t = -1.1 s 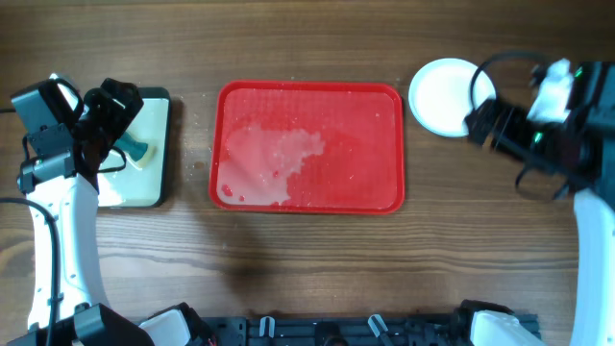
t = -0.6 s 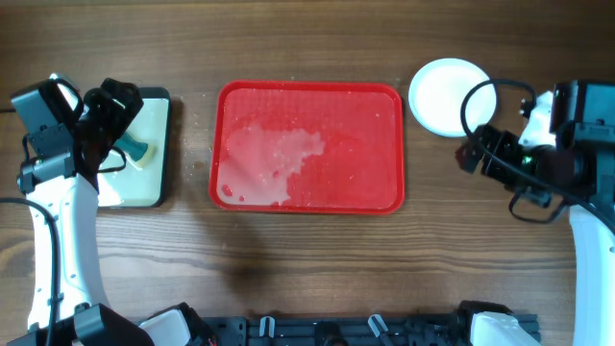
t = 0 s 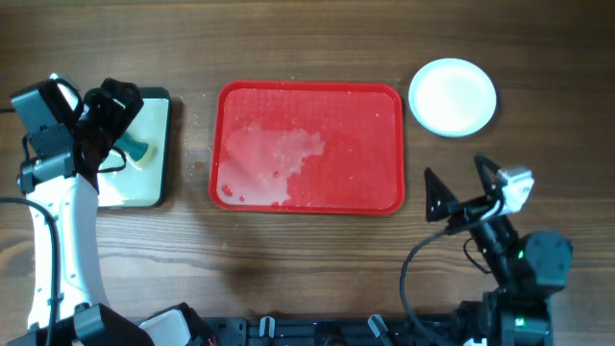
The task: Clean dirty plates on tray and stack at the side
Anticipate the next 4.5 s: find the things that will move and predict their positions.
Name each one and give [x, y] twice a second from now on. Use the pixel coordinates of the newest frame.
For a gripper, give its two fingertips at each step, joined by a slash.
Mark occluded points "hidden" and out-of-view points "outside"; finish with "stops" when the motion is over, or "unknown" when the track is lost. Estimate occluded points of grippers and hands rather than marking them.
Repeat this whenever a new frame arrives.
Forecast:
robot's left gripper: [109, 126]/[135, 89] [109, 126]/[135, 89] [109, 126]/[135, 89] [109, 126]/[135, 89] [111, 134]/[137, 97] [155, 173]/[201, 164] [152, 184]/[201, 177] [155, 185]/[205, 180] stops
robot's right gripper: [428, 170]/[475, 156] [427, 181]/[475, 167] [432, 180]/[481, 172] [444, 175]/[494, 174] stops

